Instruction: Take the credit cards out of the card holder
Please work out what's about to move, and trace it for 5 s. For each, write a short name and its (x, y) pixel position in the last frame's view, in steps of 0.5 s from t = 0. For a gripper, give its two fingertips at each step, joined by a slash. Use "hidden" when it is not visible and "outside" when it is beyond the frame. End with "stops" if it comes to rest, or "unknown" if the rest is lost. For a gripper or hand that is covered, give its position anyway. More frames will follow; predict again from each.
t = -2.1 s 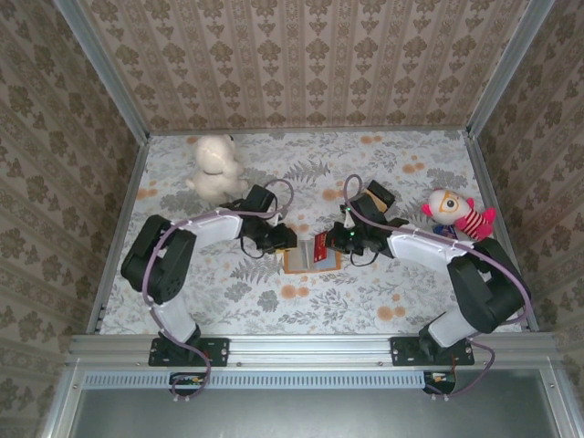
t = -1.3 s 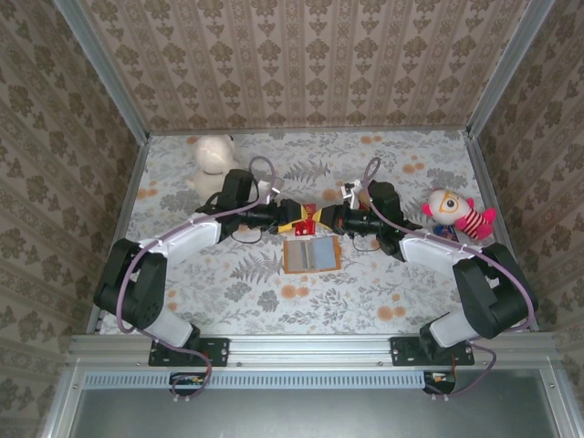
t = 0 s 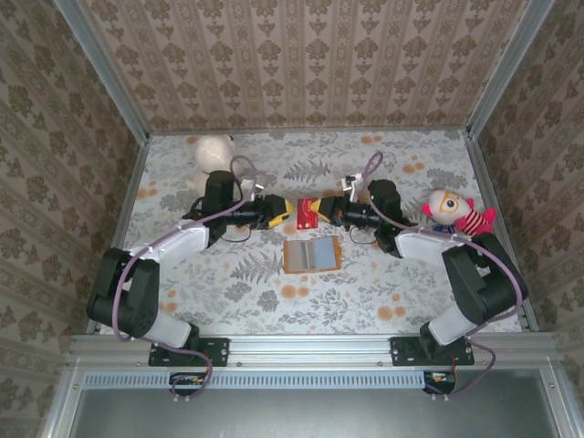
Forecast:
red credit card: (308, 214) (350, 188) (365, 207) (367, 210) (365, 211) (365, 212) (365, 213) (365, 213) hidden hidden (365, 213)
robot's left gripper: (288, 215)/(292, 210) (252, 226)/(270, 213) (246, 230)/(266, 218) (246, 233)/(267, 220) (247, 234)/(268, 221) (248, 235)/(269, 222) (250, 236)/(271, 223) (257, 244)/(279, 234) (282, 257)/(296, 252) (289, 257)/(299, 253) (290, 255)/(301, 252)
robot's right gripper: (312, 207)/(312, 207) (352, 183)/(352, 183) (362, 189)/(362, 189) (363, 197)/(363, 197) (361, 203)/(361, 203) (359, 210)/(359, 210) (357, 208)/(361, 205) (354, 194)/(362, 190) (319, 230)/(328, 230) (321, 245)/(332, 247) (323, 251)/(334, 253)

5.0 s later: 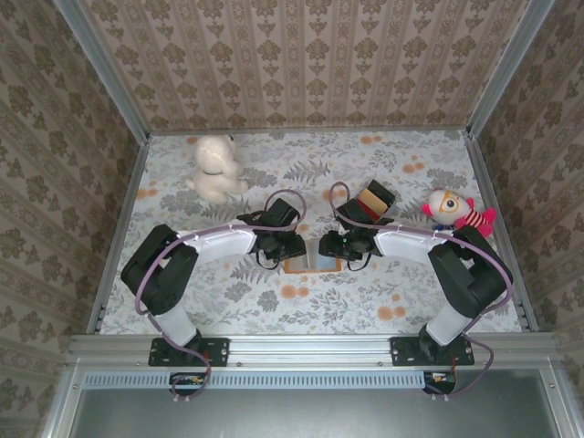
robot's left gripper: (289, 255)/(300, 252) (289, 258)/(299, 256) (294, 257)/(298, 256) (296, 257)/(298, 257) (298, 256)/(300, 256) (296, 256)/(301, 254) (298, 250)/(304, 248) (301, 257)/(308, 254) (309, 255)/(313, 252) (324, 254)/(331, 251) (330, 254)/(341, 249)
robot's right gripper: (323, 251)/(334, 253) (322, 251)/(333, 253) (326, 254)/(336, 255) (317, 254)/(329, 254) (318, 263)/(330, 263) (321, 261)/(329, 261) (320, 260)/(328, 260) (320, 260)/(327, 260) (320, 253)/(330, 253) (337, 234)/(352, 236) (344, 234)/(360, 238)

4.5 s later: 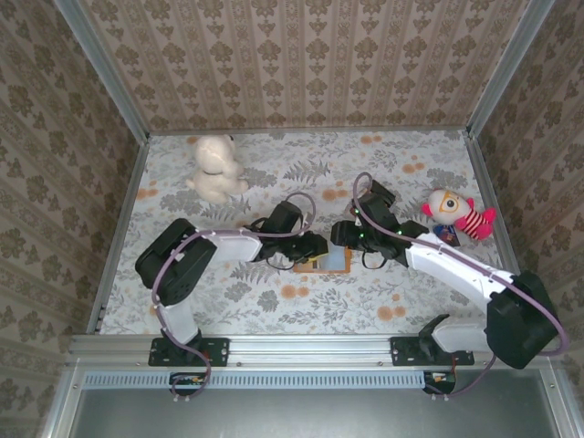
robot's left gripper: (322, 255)/(328, 252) (331, 253)/(341, 249) (330, 253)/(334, 252) (328, 258)/(332, 257) (312, 249)/(315, 248) (296, 253)/(297, 253) (295, 254)/(296, 254) (295, 255)/(296, 255) (294, 256)/(297, 254) (294, 253)/(296, 252) (299, 255)/(300, 255)
robot's right gripper: (335, 234)/(350, 237) (344, 235)/(360, 238) (338, 238)/(352, 241) (338, 237)/(351, 240) (328, 244)/(337, 247) (315, 254)/(321, 255) (313, 254)/(317, 255) (312, 254)/(315, 255) (316, 253)/(316, 253) stops

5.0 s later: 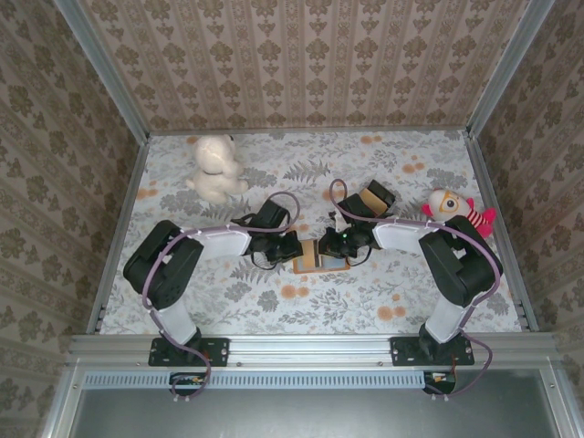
gold credit card with black stripe: (311, 254) (310, 255) (310, 255) (319, 237) (337, 206) (359, 190) (372, 201) (372, 202) stops
robot's left gripper: (299, 255)/(300, 255) (299, 256)/(300, 255) (299, 256)/(299, 255) (287, 253)/(293, 252) (255, 230)/(277, 224) (233, 231)/(264, 230) (231, 232)/(262, 231) (233, 234)/(264, 233) (235, 236)/(266, 234) (241, 235)/(271, 233) (262, 244)/(289, 241)
robot's right gripper: (319, 252)/(320, 253) (316, 254)/(319, 255) (317, 255)/(318, 255) (330, 243)/(330, 243) (341, 200)/(341, 200) (360, 182)/(360, 182) (374, 186)/(374, 186) (374, 191)/(374, 191) (372, 197)/(376, 193) (366, 185)/(379, 179) (335, 209)/(352, 209)

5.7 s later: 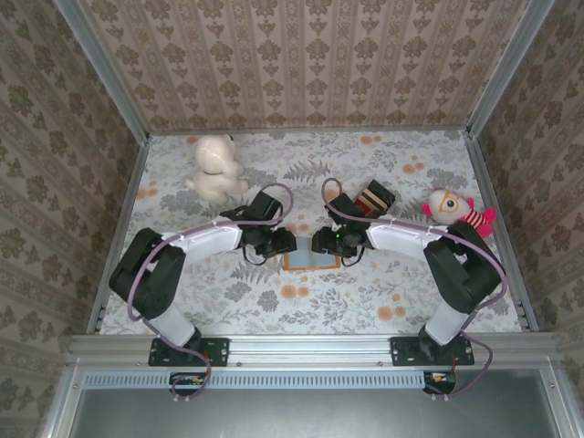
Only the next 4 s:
robot's left gripper: (284, 251)/(293, 249) (289, 255)/(294, 253) (300, 251)/(300, 251) (290, 241)/(298, 239) (220, 208)/(247, 201) (160, 216)/(193, 206) (158, 224)/(191, 218) (170, 213)/(202, 211) (177, 211)/(208, 210)
robot's right gripper: (316, 248)/(331, 251) (316, 249)/(330, 252) (316, 248)/(327, 251) (324, 229)/(342, 231) (395, 182)/(433, 188) (415, 214)/(450, 221) (401, 209)/(435, 212) (391, 205)/(423, 204) (392, 203)/(424, 204)

